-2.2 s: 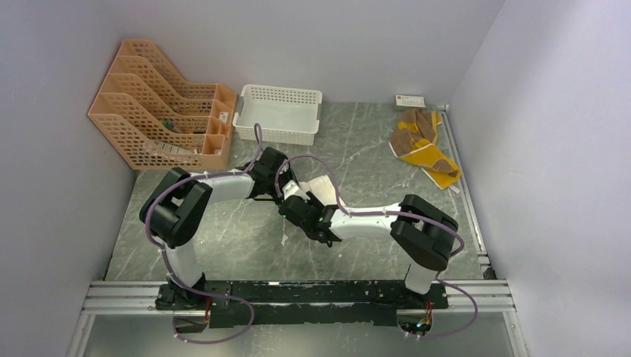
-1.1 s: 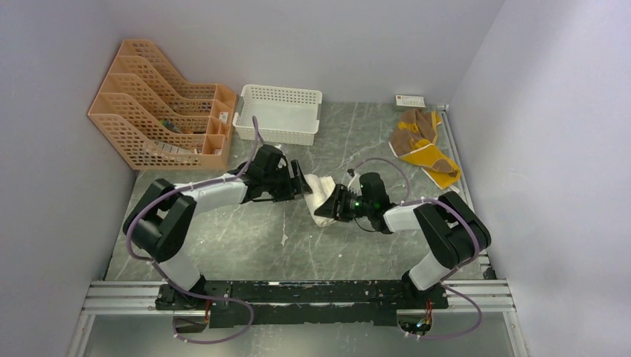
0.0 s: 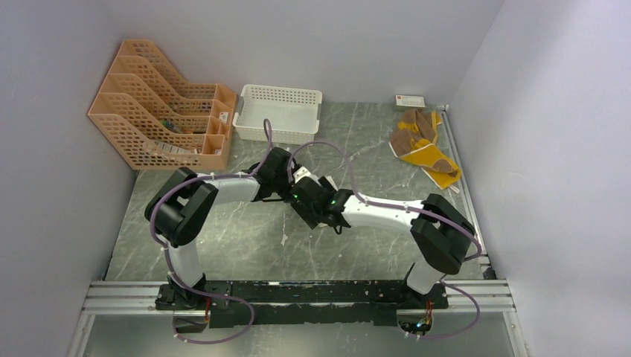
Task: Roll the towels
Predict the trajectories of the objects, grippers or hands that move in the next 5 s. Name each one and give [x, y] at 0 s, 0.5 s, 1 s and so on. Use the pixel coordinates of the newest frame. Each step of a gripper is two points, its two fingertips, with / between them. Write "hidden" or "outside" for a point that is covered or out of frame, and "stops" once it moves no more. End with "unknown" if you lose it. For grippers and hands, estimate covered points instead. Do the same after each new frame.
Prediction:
white towel: [322, 199] [322, 200] [321, 200] [322, 200] [323, 201] [321, 201] [319, 201] [314, 202] [305, 207] [302, 209] [300, 210]
robot's left gripper: [304, 198]/[315, 194] [304, 198]/[314, 195] [302, 200]/[312, 196] [302, 200]/[312, 196] [303, 200]/[313, 197] [301, 202]/[311, 198] [297, 207]/[307, 204] [277, 216]/[287, 211] [279, 215]/[289, 211] [267, 214]/[277, 208] [274, 206]/[284, 201]
robot's right gripper: [313, 215]/[331, 200] [308, 210]/[327, 192] [300, 216]/[323, 201] [301, 215]/[327, 202] [314, 191]/[338, 187] [319, 201]/[331, 200] [316, 205]/[325, 204] [305, 202]/[308, 202] [291, 209]/[295, 209] [286, 217]/[288, 218] [285, 216]/[287, 217]

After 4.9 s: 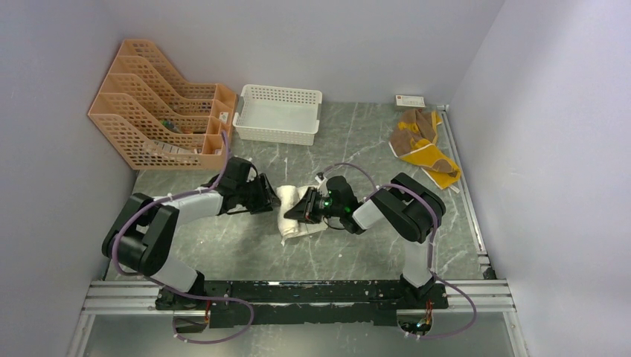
robot's left gripper: [272, 208]/[282, 203] [274, 202]/[282, 195] [285, 200]/[293, 196] [288, 198]/[288, 198] [276, 200]/[276, 200] stops
robot's right gripper: [285, 216]/[287, 217] [285, 217]/[287, 218] [284, 216]/[286, 217] [284, 213]/[293, 214] [300, 200]/[313, 194] [286, 213]/[298, 201] [274, 221]/[289, 208] [286, 235]/[308, 215] [275, 235]/[294, 214] [278, 233]/[291, 221] [284, 226]/[289, 222]

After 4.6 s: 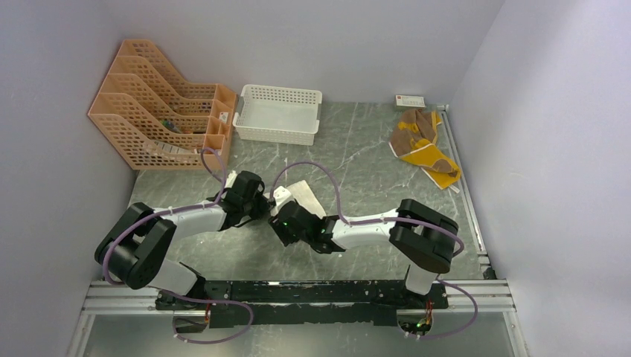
white towel: [298, 207] [294, 207] [299, 206] [305, 206] [310, 208] [311, 208] [310, 208] [309, 208] [303, 204] [308, 204] [310, 204]
robot's left gripper: [275, 205]/[275, 205] [266, 207]/[273, 199] [262, 188]/[276, 177] [282, 209]/[297, 200] [296, 206]/[299, 204] [296, 206]/[299, 204] [296, 205]/[299, 203] [295, 205]/[298, 203] [274, 187]/[292, 175] [283, 204]/[299, 193] [297, 202]/[312, 192]
robot's right gripper: [278, 231]/[290, 221] [287, 223]/[290, 221] [301, 216]/[303, 216] [310, 218]/[311, 220] [306, 206]/[317, 208] [305, 215]/[326, 192] [306, 234]/[321, 210] [309, 227]/[312, 223] stops

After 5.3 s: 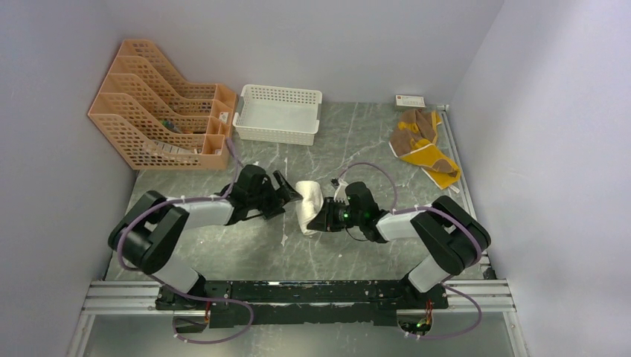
white towel: [310, 205] [311, 205] [314, 203] [309, 190] [297, 168] [286, 98] [266, 96] [256, 105] stops
robot's left gripper: [284, 208]/[301, 196] [302, 207]/[312, 199] [314, 206]/[323, 203] [304, 186]/[312, 185] [294, 162]/[302, 163] [284, 92]/[292, 94] [263, 100]/[268, 101] [249, 104]/[260, 106] [246, 103]/[266, 108] [235, 59]/[261, 63] [258, 149]/[280, 153]
robot's right gripper: [309, 226]/[311, 226] [308, 226]/[311, 226] [309, 226]/[312, 226] [316, 200]/[339, 195] [338, 197]/[364, 195] [338, 200]/[365, 196] [336, 202]/[362, 197] [332, 206]/[358, 201] [331, 203]/[357, 198] [375, 130]/[400, 139] [400, 150]/[420, 158]

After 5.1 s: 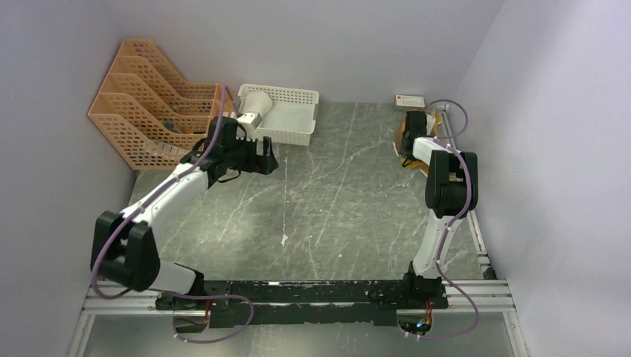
yellow bear towel: [423, 147] [319, 150] [334, 154] [356, 185] [356, 185] [356, 185] [355, 186] [325, 178] [311, 180] stops
robot's left gripper: [255, 160]/[277, 164] [233, 145]/[257, 147] [235, 168]/[257, 168] [289, 184]/[308, 189] [342, 175]/[352, 188] [344, 180]/[352, 191] [341, 189]/[341, 189] [271, 131]/[271, 131] [252, 140]/[252, 140] stops
robot's right gripper: [409, 157]/[410, 157] [326, 124]/[328, 124] [371, 152]/[395, 156] [377, 170]/[399, 178] [389, 178]/[410, 188] [390, 179]/[409, 190] [393, 178]/[412, 189] [406, 163]/[421, 173] [377, 148]/[391, 153] [358, 149]/[370, 150] [367, 155]/[369, 155]

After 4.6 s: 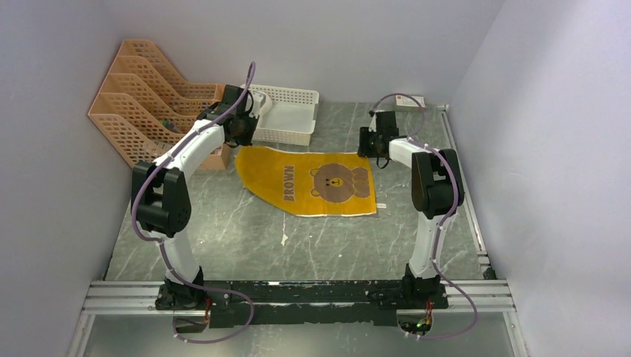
yellow bear towel: [310, 181] [310, 180] [313, 161] [320, 204] [325, 216] [327, 203] [328, 189] [328, 180] stops
robot's left gripper: [249, 142]/[249, 142] [246, 141]/[246, 141] [235, 125]/[235, 125] [236, 178]/[236, 178] [251, 188]/[251, 188] [262, 150]/[262, 150] [257, 154]/[266, 155] [257, 151]/[264, 151] [258, 146]/[266, 146] [262, 149]/[265, 149] [264, 143]/[264, 143]
robot's right gripper: [359, 153]/[369, 153] [368, 155]/[369, 155] [389, 120]/[391, 120] [404, 164]/[405, 164] [390, 170]/[391, 171] [399, 154]/[400, 155] [398, 147]/[399, 148] [393, 147]/[394, 147] [393, 145]/[394, 146] [393, 146]/[394, 147] [394, 140]/[395, 140]

